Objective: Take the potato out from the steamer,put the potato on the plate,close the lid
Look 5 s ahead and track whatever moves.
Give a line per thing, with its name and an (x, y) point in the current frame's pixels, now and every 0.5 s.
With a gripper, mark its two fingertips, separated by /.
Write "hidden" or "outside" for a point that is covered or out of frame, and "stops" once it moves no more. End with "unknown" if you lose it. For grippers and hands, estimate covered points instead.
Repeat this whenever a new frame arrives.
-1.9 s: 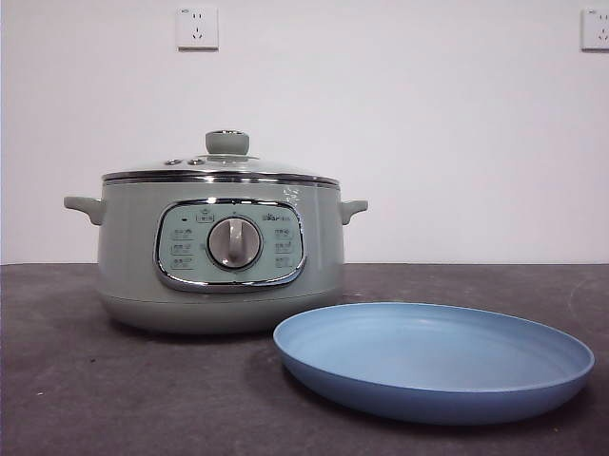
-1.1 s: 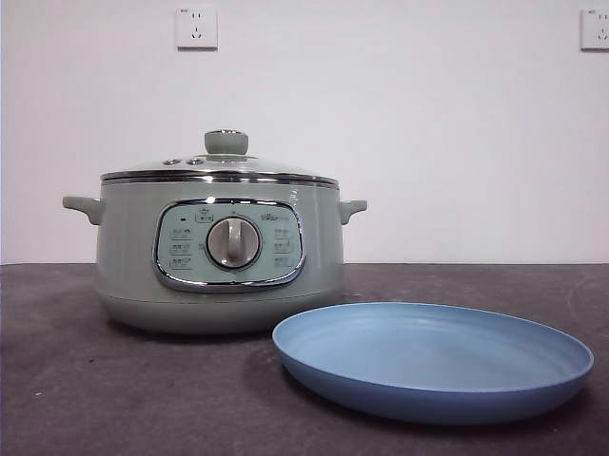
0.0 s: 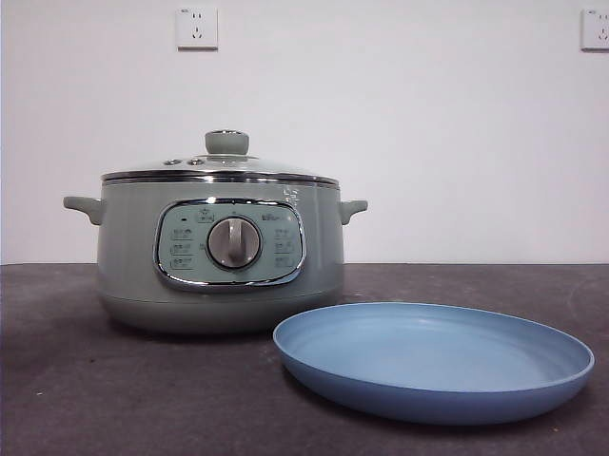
glass lid with knob: (221, 165) (221, 165) (221, 165) (221, 165) (221, 165) (221, 165) (221, 165) (221, 165) (217, 155) (204, 113) (156, 49)
left gripper: outside outside outside (49, 11)/(97, 2) (157, 69)/(210, 39) (203, 126)/(259, 108) (206, 151)/(268, 139) (207, 154)/(261, 146) (207, 141)/(246, 137) (191, 91)/(231, 86) (183, 64)/(223, 58)

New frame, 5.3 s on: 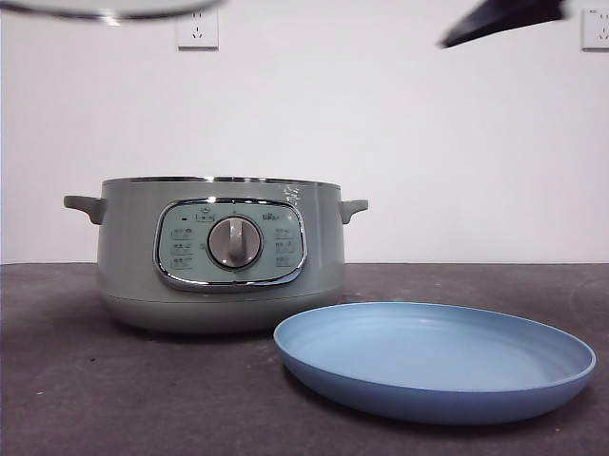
glass lid with knob: (108, 2) hidden hidden hidden hidden hidden hidden hidden (147, 28) (213, 131) (225, 150)
orange-brown potato: hidden hidden hidden hidden (337, 0) (410, 58) (431, 187) (430, 331) stops
left gripper: outside outside outside outside outside outside outside outside outside (201, 109)/(240, 102) (214, 130)/(252, 125)
right gripper: (376, 0)/(441, 45) (219, 47)/(296, 101) (194, 189)/(271, 193) (201, 240)/(269, 240) outside (379, 82)/(481, 70) (377, 196)/(474, 181) (374, 344)/(464, 324) (372, 259)/(469, 263) (533, 0)/(599, 33) outside

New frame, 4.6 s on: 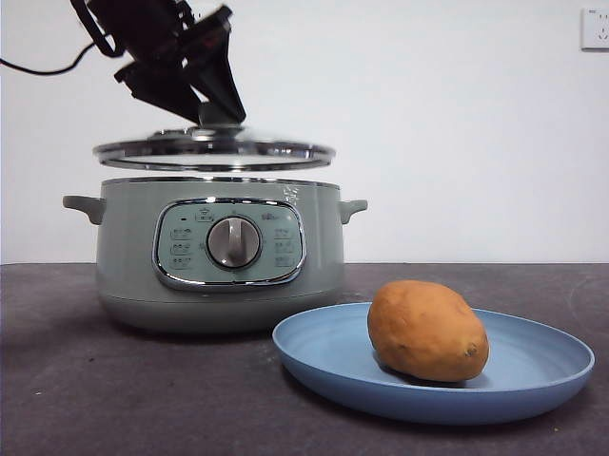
glass lid with knob: (214, 145) (227, 151) (225, 164) stops
left gripper: (205, 125)/(243, 120) (216, 132)/(254, 127) (214, 151)/(253, 147) (210, 152)/(261, 147) (150, 35)/(207, 1) outside outside outside outside outside outside

